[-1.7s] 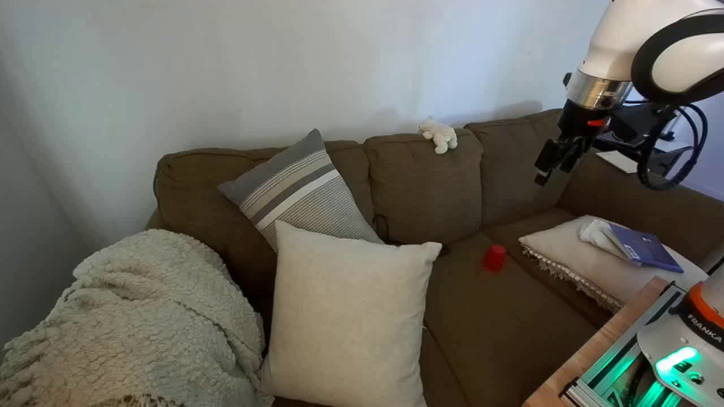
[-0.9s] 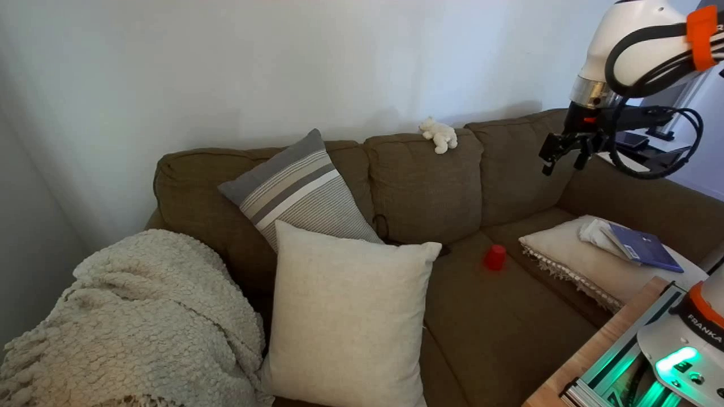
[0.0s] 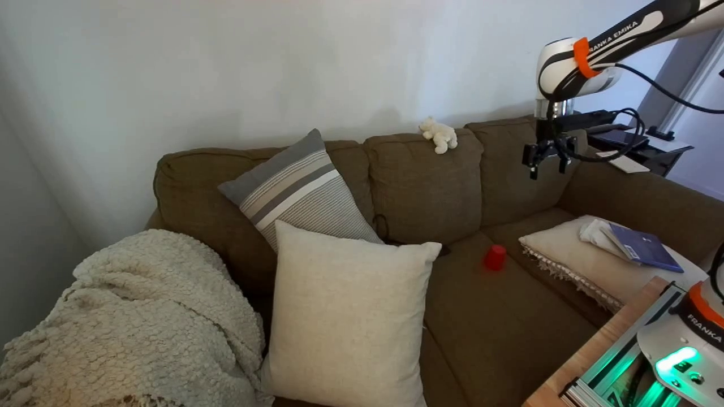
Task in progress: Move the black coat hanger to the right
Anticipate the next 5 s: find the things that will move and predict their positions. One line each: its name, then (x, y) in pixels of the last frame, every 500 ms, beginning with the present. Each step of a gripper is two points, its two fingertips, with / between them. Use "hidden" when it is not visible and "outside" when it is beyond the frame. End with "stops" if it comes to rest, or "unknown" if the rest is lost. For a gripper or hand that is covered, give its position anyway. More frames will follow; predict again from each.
gripper: (562, 173)/(536, 179) (559, 172)/(533, 182) (533, 201)/(513, 218) (526, 201)/(507, 218) (498, 214)/(484, 230) (488, 210)/(476, 226) (456, 229)/(451, 248) (446, 234)/(444, 253) (447, 229)/(445, 248) (435, 241)/(434, 258) (422, 246)/(422, 256)

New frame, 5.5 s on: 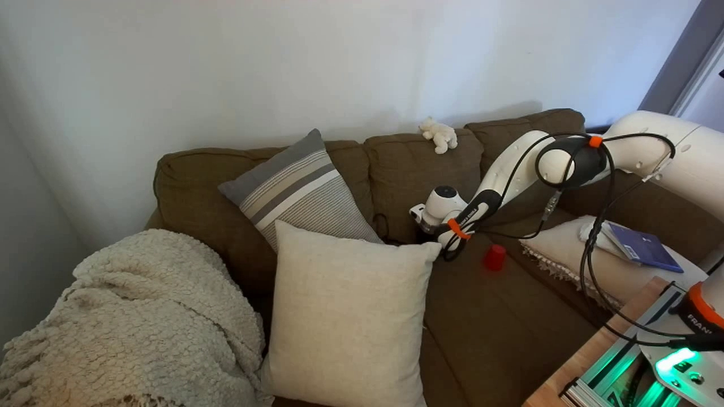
black coat hanger: (396, 251) (402, 245) (425, 231) (448, 211) (455, 190) (450, 176) (453, 149) (469, 114) (485, 78) (509, 84) (536, 105)
gripper: (417, 252)/(417, 254) (423, 252)/(423, 254) (459, 234)/(459, 235) (487, 216)/(486, 218) (488, 191)/(488, 193) (474, 185)/(473, 187) (472, 124)/(471, 127) (499, 95)/(497, 97) (509, 81)/(507, 83) (545, 92)/(542, 94) (575, 140)/(572, 141)

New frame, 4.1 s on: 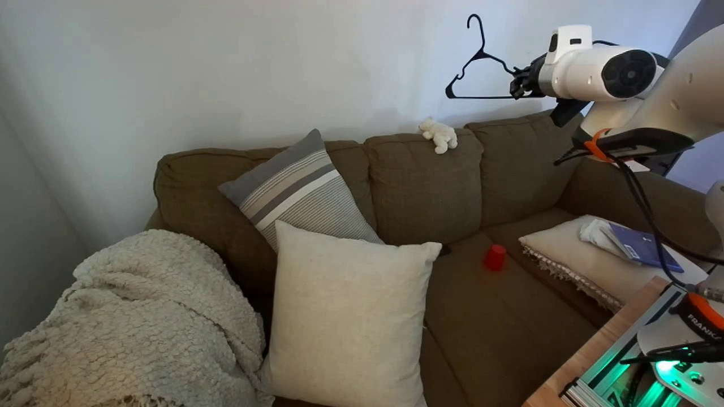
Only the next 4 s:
black coat hanger: (489, 69) (516, 90) (543, 111) (565, 128) hidden hidden hidden hidden hidden
gripper: (517, 78)/(515, 80) (555, 103)/(553, 104) (575, 144)/(572, 145) (581, 140)/(579, 142) (622, 183)/(620, 184) (642, 204)/(640, 205) (624, 196)/(622, 198) (599, 210)/(598, 212) (613, 203)/(612, 220)

